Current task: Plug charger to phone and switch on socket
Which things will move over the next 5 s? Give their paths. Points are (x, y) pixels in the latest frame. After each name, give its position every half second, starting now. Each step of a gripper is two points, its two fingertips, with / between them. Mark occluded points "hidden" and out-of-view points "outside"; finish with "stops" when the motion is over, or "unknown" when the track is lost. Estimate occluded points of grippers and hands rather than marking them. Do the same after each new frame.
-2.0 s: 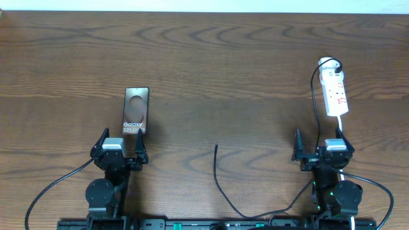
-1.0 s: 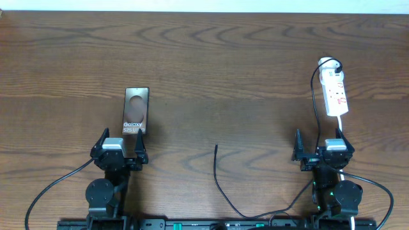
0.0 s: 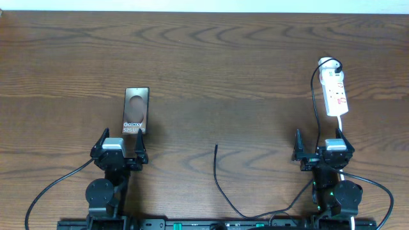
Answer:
robot's left gripper: (111, 130)/(141, 131) (111, 130)/(141, 131) (111, 130)/(141, 131) (111, 130)/(141, 131) (111, 130)/(141, 131) (111, 130)/(141, 131) (111, 130)/(141, 131) (109, 126)/(139, 127) (91, 87)/(126, 87) (115, 85)/(143, 85) (121, 97)/(151, 97)

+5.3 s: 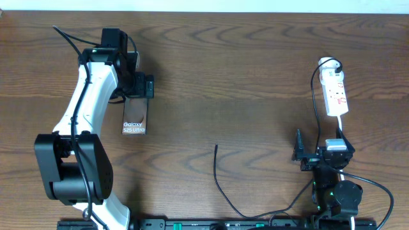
robot's left gripper: (121, 93)/(151, 93) (123, 98)/(152, 98) (122, 102)/(151, 102) (123, 111)/(151, 111) (122, 109)/(151, 110) (124, 112)/(152, 112) (124, 111)/(152, 112) (124, 111)/(152, 112) (127, 112)/(150, 113) stops

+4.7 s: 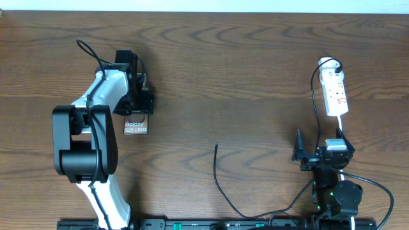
Galaxy smartphone: (137, 111) (137, 111) (137, 111) (137, 111) (137, 104) (138, 88) (160, 72) (166, 64) (164, 64) (163, 64) (160, 65)
robot's left gripper: (127, 112)/(149, 113) (128, 112)/(148, 113) (128, 112)/(148, 112) (128, 112)/(148, 112) (127, 115)/(147, 116) (130, 87)/(151, 87) (162, 73)/(173, 57) (166, 73)/(164, 46) (166, 73)/(162, 45) (165, 73)/(162, 45) (159, 75)/(158, 49)
robot's right gripper: (299, 131)/(336, 130) (299, 131)/(336, 130) (299, 131)/(336, 130) (299, 131)/(336, 130) (299, 131)/(336, 130) (299, 131)/(336, 130) (299, 131)/(336, 130) (299, 131)/(336, 130) (299, 131)/(336, 130) (299, 131)/(336, 130) (292, 129)/(330, 121)

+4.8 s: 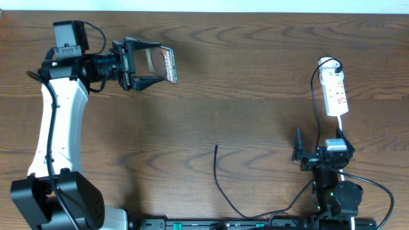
Galaxy smartphone: (161, 64) (157, 66) (152, 69) (155, 76) (168, 83) (180, 86) stops
robot's left gripper: (162, 73)/(160, 47) (158, 75)/(157, 50) (154, 76)/(154, 51) (148, 86)/(151, 62) (160, 92)/(167, 69) (172, 96)/(178, 74) stops
robot's right gripper: (299, 130)/(336, 128) (282, 133)/(314, 118) (261, 89)/(269, 64) (208, 77)/(212, 74) (172, 93)/(184, 92) (171, 93)/(178, 91) (171, 92)/(179, 91) (169, 93)/(179, 92) (167, 94)/(180, 92) stops

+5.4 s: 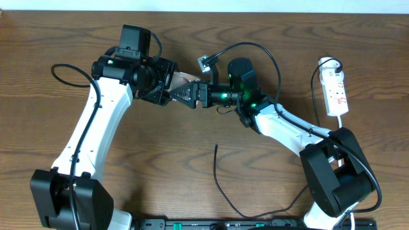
Galaxy smartphone: (181, 86) (181, 85) (182, 85) (182, 86) (182, 85) (182, 85) (185, 84) (197, 77) (204, 63) (202, 55) (189, 58)
robot's left gripper: (171, 95)/(177, 72) (173, 94)/(179, 71) (174, 94)/(180, 71) (177, 94)/(183, 71) (177, 94)/(183, 71) (178, 94)/(183, 71) (178, 94)/(184, 68) (159, 87)/(170, 60) (159, 63)/(170, 44) (170, 58)/(173, 41) (178, 58)/(178, 38)
robot's right gripper: (171, 94)/(185, 92) (172, 95)/(184, 92) (177, 88)/(188, 86) (180, 87)/(184, 86) (181, 87)/(183, 86) (182, 86)/(182, 86) (184, 86)/(184, 86) (210, 79)/(210, 79) (215, 60)/(215, 60) (206, 57)/(206, 57) (191, 59)/(191, 59)

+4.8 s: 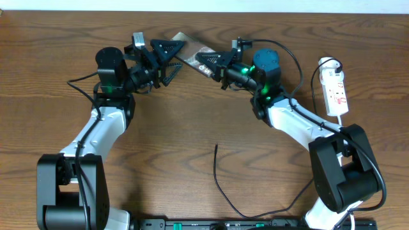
Galaxy smartphone: (194, 55) (180, 62) (177, 62) (176, 60) (164, 64) (137, 74) (117, 82) stops
robot's left gripper: (180, 61)/(182, 43) (175, 54)/(173, 36) (171, 47)/(170, 36) (169, 43)/(169, 42) (159, 42)/(159, 41) (109, 47)/(109, 47) (118, 61)/(118, 61) stops
robot's right gripper: (196, 57)/(196, 57) (183, 64)/(183, 65) (180, 65)/(180, 66) (179, 63)/(179, 64) (176, 55)/(181, 75) (187, 64)/(196, 78) (200, 82)/(226, 92) (204, 125)/(234, 129) (205, 152)/(227, 155) (206, 158)/(222, 161) (211, 152)/(222, 154)

